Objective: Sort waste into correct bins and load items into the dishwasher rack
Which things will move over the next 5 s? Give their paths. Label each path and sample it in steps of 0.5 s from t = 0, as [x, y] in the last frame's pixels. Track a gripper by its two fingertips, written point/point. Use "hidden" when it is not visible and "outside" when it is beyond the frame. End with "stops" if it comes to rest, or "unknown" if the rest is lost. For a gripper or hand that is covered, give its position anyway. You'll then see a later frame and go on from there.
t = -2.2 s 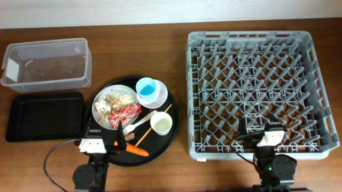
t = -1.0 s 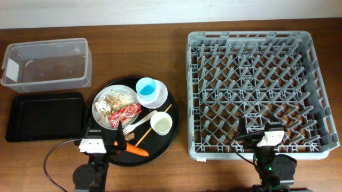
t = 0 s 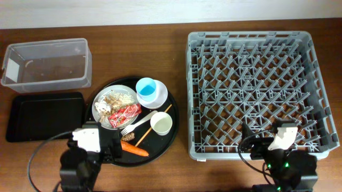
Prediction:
crumpled white tissue: [102, 106] [102, 106] hidden hidden hidden hidden hidden [78, 85] stops
red wrapper: [125, 115] [125, 115] [125, 115] [125, 115] [125, 115] [125, 115] [125, 115] [125, 115] [125, 115] [123, 112] [121, 109]
robot's left gripper: [88, 130]/[118, 130] [93, 115]/[122, 113] [97, 112]/[110, 105] [103, 104]/[103, 104] [67, 58]/[67, 58] [59, 72]/[70, 64] [71, 81]/[83, 73] [77, 78]/[90, 69] [103, 119]/[125, 113] [106, 118]/[123, 115] [116, 119]/[116, 119]
robot's right gripper: [243, 123]/[272, 123] [237, 123]/[264, 125] [236, 122]/[263, 125] [236, 122]/[263, 125] [236, 122]/[263, 125] [236, 122]/[263, 125] [235, 126]/[262, 129] stops

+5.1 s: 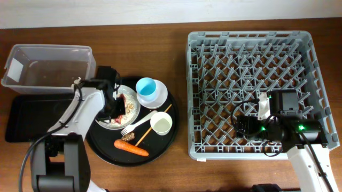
red wrapper: [120, 108] [103, 93] [86, 78] [77, 69] stops
blue cup: [146, 89] [146, 89] [146, 89] [146, 87] [163, 85] [197, 92] [204, 91] [203, 89] [202, 87] [204, 80] [203, 62]
robot's left gripper: [115, 116]/[115, 116] [63, 64]/[63, 64] [77, 66]/[88, 61] [138, 93]/[149, 91] [147, 80]/[147, 80] [192, 89]/[192, 89] [200, 89]/[200, 89] [200, 88]/[200, 88] [198, 87]/[199, 87] [197, 85]/[198, 86] [172, 79]/[176, 80]
robot's right gripper: [235, 127]/[262, 130] [235, 127]/[262, 130] [235, 127]/[262, 130] [235, 127]/[262, 130] [232, 120]/[257, 122] [204, 107]/[209, 95] [204, 107]/[209, 97] [205, 104]/[209, 95] [205, 101]/[209, 91] [205, 98]/[208, 90] [206, 96]/[210, 92]

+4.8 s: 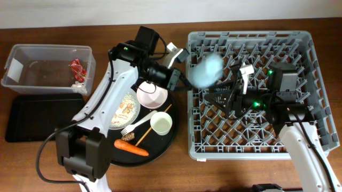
blue cup: [206, 71] [199, 49] stops
cream cup: [161, 123] [161, 123] [161, 123] [161, 123] [162, 114] [170, 104] [188, 94] [204, 83] [214, 72] [218, 64] [204, 70]
robot's left gripper: [188, 86]/[191, 87] [171, 79]/[176, 80] [147, 102]/[155, 102] [133, 116]/[144, 117] [146, 122]/[154, 122] [172, 81]/[172, 81] [195, 83]/[195, 83] [194, 83]/[194, 83] [153, 87]/[160, 87] [117, 90]/[124, 88] [116, 90]/[125, 88]
robot's right gripper: [205, 97]/[209, 91] [206, 98]/[210, 93] [212, 112]/[225, 110] [221, 118]/[237, 118] [221, 118]/[237, 118] [211, 100]/[226, 96] [206, 97]/[208, 87] [206, 95]/[208, 85] [208, 91]/[213, 86] [212, 68]/[225, 65] [199, 74]/[222, 67]

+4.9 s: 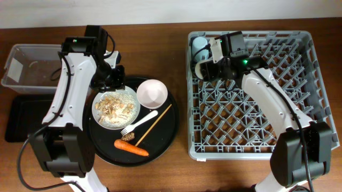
pink bowl: [152, 94] [152, 94] [152, 94] [152, 94] [150, 95] [158, 86] [224, 66] [298, 59] [277, 57] hidden hidden
robot's left gripper: [116, 90]/[124, 88] [122, 86]/[131, 85] [95, 102]/[105, 99] [77, 107]/[88, 101] stops
robot's right gripper: [201, 71]/[220, 66] [229, 91]/[258, 91] [183, 104]/[206, 94] [153, 98]/[169, 93] [162, 96]/[167, 95] [168, 96]/[168, 96] [255, 51]/[255, 51] [303, 60]/[303, 60] [280, 61]/[281, 61] [257, 80]/[263, 79] [198, 92]/[218, 90]

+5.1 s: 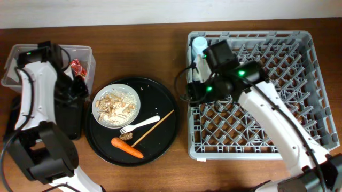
grey plate: [116, 106] [116, 106] [116, 106] [108, 106] [89, 105] [70, 105] [55, 105] [55, 102] [59, 101] [53, 93] [63, 95]
rice and food scraps: [115, 107] [115, 107] [115, 107] [108, 107] [89, 106] [70, 106] [54, 108] [52, 114] [54, 120] stops
robot's left gripper: [79, 106]/[90, 100] [140, 100]/[151, 99] [137, 106]/[147, 106] [138, 107]/[138, 107] [130, 102]/[130, 102] [94, 93]/[94, 93] [76, 90]/[76, 90] [67, 86]/[67, 86] [63, 90]/[63, 90] [50, 87]/[50, 87] [49, 88]/[49, 88]
robot's right gripper: [185, 98]/[204, 95] [235, 101]/[257, 104] [244, 100]/[266, 104] stops

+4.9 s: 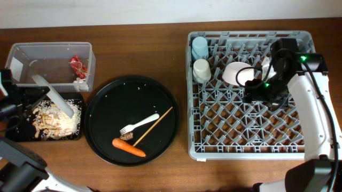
grey plate: [53, 96] [102, 90] [141, 108] [150, 113] [150, 113] [144, 122] [178, 69] hidden hidden [287, 65] [276, 65]
robot's left gripper: [49, 88]/[49, 88] [96, 83]/[96, 83] [166, 116]/[168, 117] [75, 104]/[102, 93] [67, 107]/[94, 95] stops
robot's right gripper: [244, 101]/[266, 105] [244, 101]/[267, 105] [244, 101]/[267, 106] [184, 106]/[208, 100] [157, 126]/[175, 125] [168, 127]/[169, 127] [205, 75]/[205, 75] [330, 59]/[330, 59] [291, 63]/[298, 64] [314, 66]/[321, 70] [285, 62]/[288, 63]

